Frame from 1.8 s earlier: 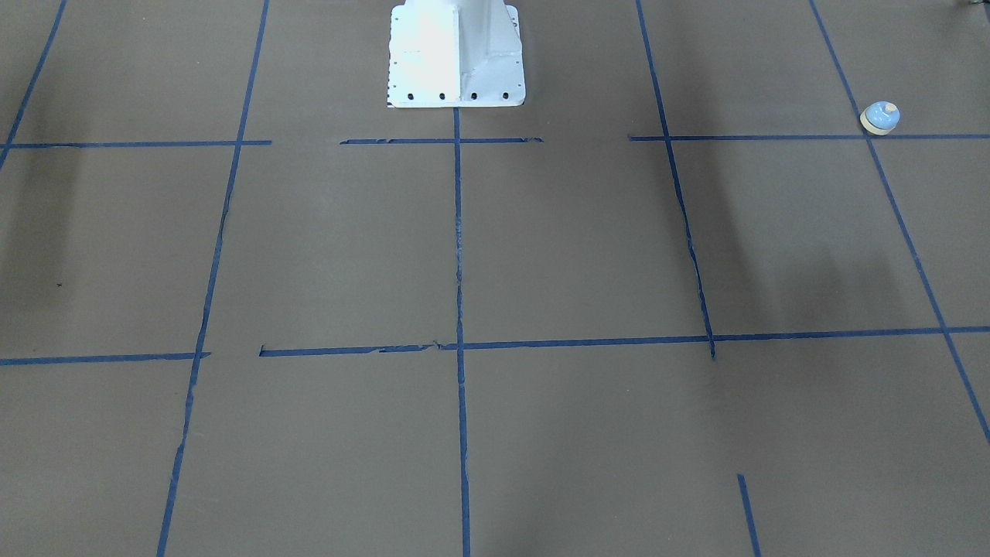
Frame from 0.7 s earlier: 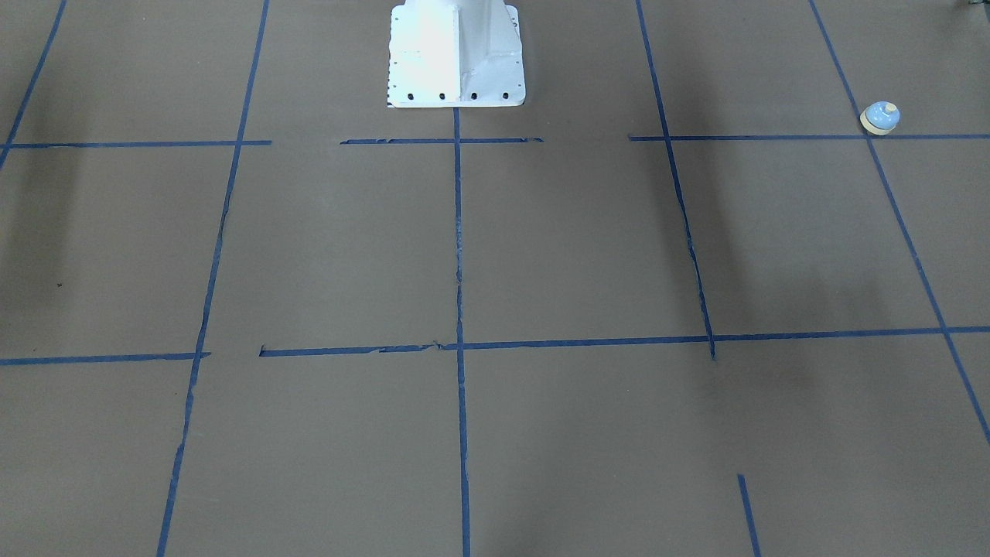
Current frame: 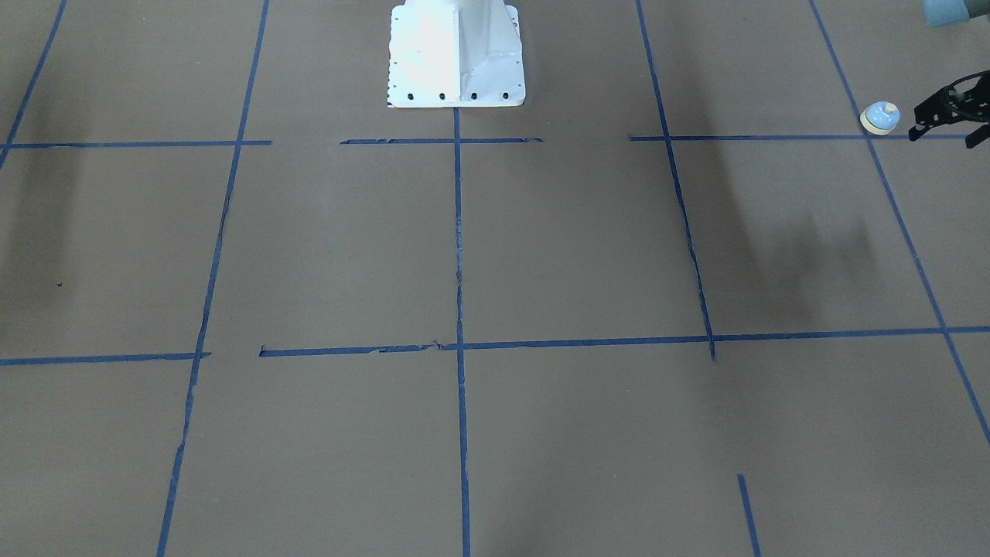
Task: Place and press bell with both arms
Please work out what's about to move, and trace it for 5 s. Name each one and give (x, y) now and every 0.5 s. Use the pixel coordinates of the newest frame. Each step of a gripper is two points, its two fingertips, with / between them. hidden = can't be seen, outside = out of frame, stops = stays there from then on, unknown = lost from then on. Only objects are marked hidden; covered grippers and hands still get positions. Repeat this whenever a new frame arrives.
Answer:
small blue bell: (880, 118) (880, 118) (880, 118) (880, 118) (880, 118) (878, 121) (877, 124) (883, 142) (876, 181) (790, 231) (670, 277)
robot's left gripper: (965, 144)/(913, 137) (935, 123)/(888, 116) (912, 119)/(867, 108) (907, 116)/(863, 105) (905, 124)/(861, 113) (898, 126)/(867, 119) (893, 131)/(862, 122) (899, 150)/(865, 140) (890, 194)/(853, 184) (827, 244)/(788, 236) (665, 285)/(626, 281)

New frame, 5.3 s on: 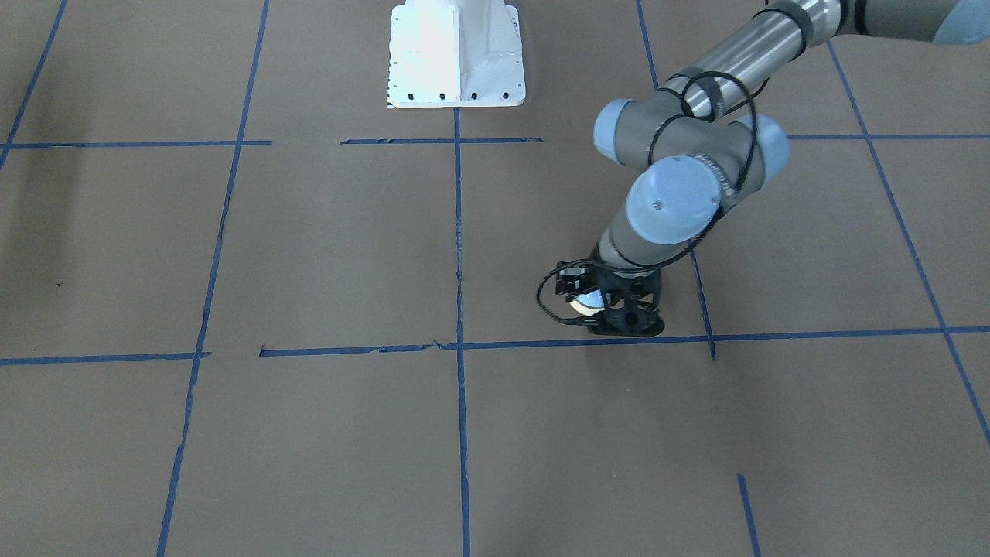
small blue bell: (589, 300) (539, 315) (490, 329) (456, 339) stops
robot's left gripper: (588, 306)/(548, 304) (498, 335)/(458, 336) (478, 333)/(438, 335) (485, 331)/(429, 333) (555, 313)/(495, 312) (742, 283)/(679, 275) (936, 243)/(869, 232) outside/(985, 185) outside/(987, 167) stops
robot's right gripper: outside outside outside outside outside outside (84, 234)/(18, 255) (269, 242)/(206, 260) (415, 264)/(354, 272) (485, 301)/(434, 302) (458, 327)/(454, 328)

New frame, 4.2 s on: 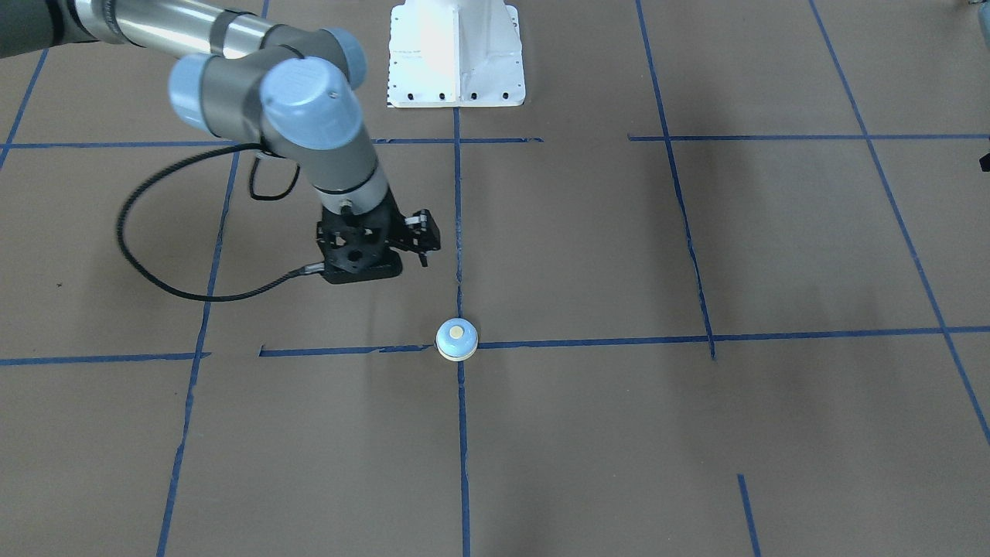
robot's right gripper: (451, 278)/(391, 283) (484, 309)/(440, 311) (453, 335)/(453, 335) (459, 343)/(459, 343) (455, 345)/(455, 345) (471, 343)/(471, 343) (447, 360)/(441, 360) (309, 381)/(250, 388) (68, 321)/outside outside outside

